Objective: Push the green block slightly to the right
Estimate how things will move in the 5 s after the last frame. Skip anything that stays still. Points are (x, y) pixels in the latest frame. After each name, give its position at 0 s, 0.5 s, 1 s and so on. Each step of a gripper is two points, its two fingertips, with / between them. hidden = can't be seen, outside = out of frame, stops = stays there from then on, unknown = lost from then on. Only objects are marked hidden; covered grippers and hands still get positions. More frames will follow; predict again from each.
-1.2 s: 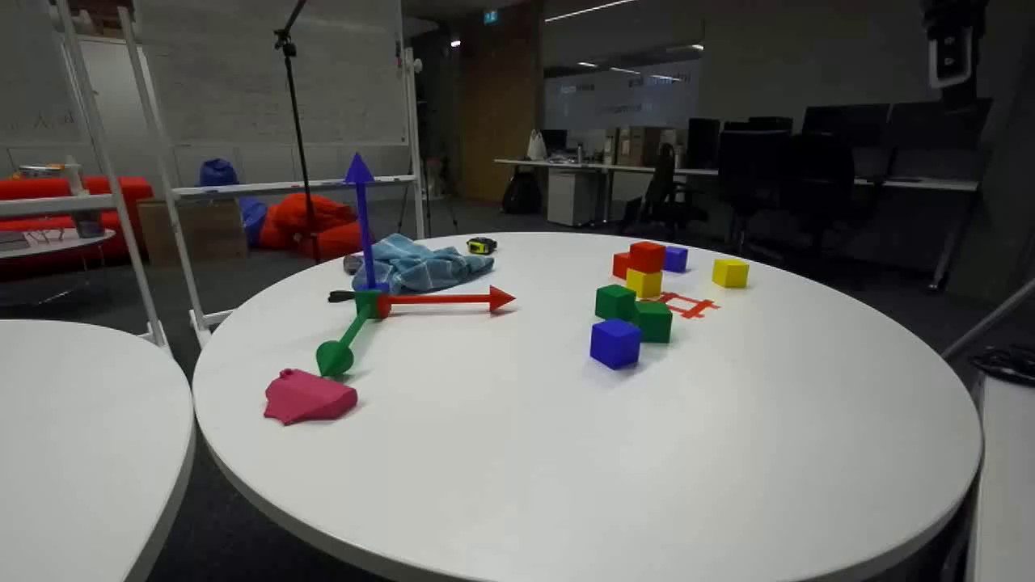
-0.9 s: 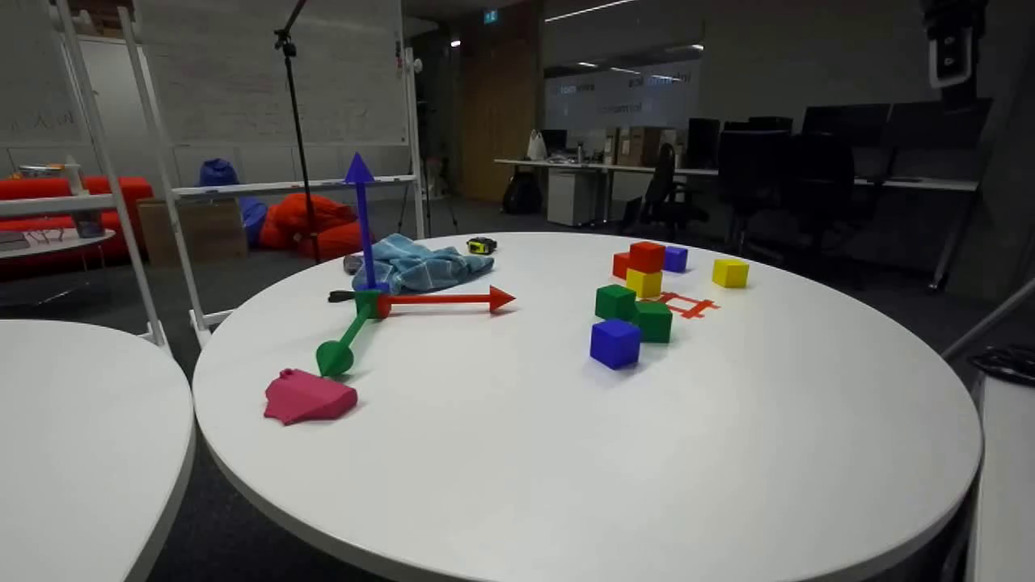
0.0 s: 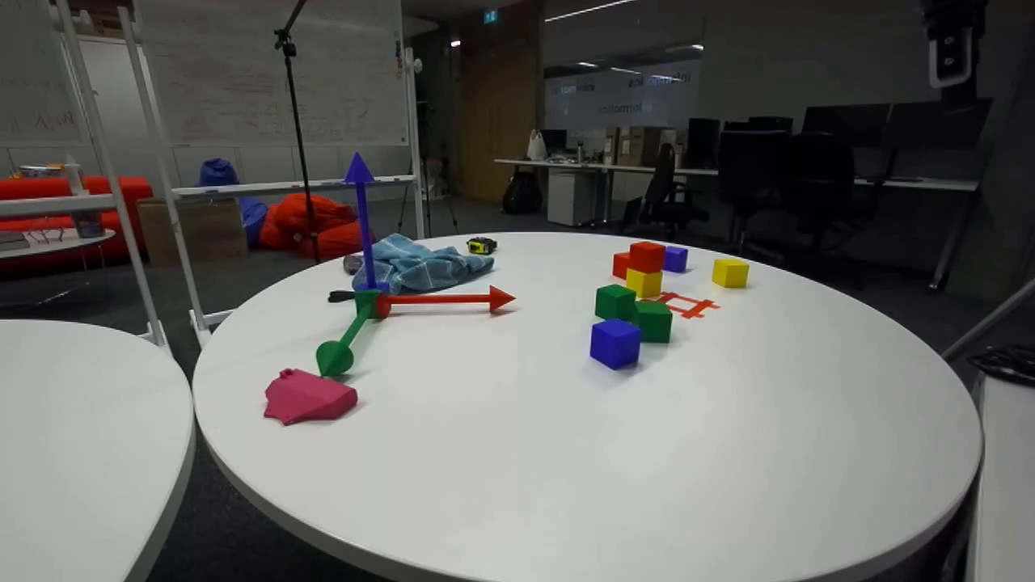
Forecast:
gripper: (955, 110)/(948, 87) (955, 110)/(948, 87) (911, 107)/(898, 84) (819, 93)/(796, 70) (750, 92)/(720, 70) (693, 114)/(658, 97) (650, 166)/(613, 155) (640, 223)/(602, 219) (618, 237)/(587, 234) (591, 246)/(583, 245) (573, 260)/(573, 260)

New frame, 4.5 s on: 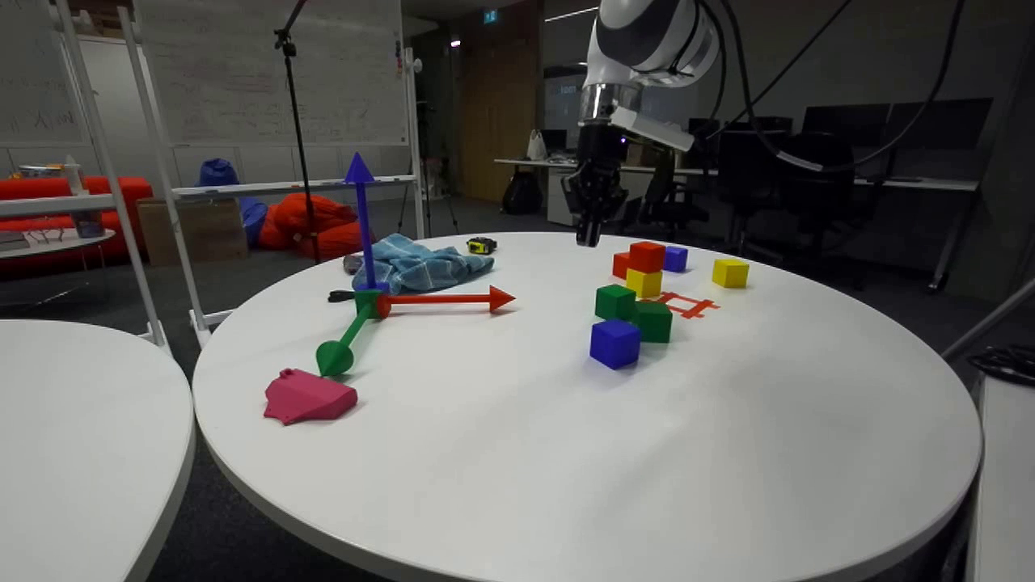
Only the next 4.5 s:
green block: (615, 304) (615, 304) (615, 304) (615, 304) (621, 303) (634, 301) stops
gripper: (589, 247)/(582, 246) (573, 260)/(573, 260) (577, 276)/(577, 276) (590, 292)/(590, 292) (603, 297)/(603, 297) (616, 302)/(616, 302) (622, 307)/(622, 307) (626, 296)/(626, 296) (639, 269)/(638, 269) (657, 242)/(653, 241)

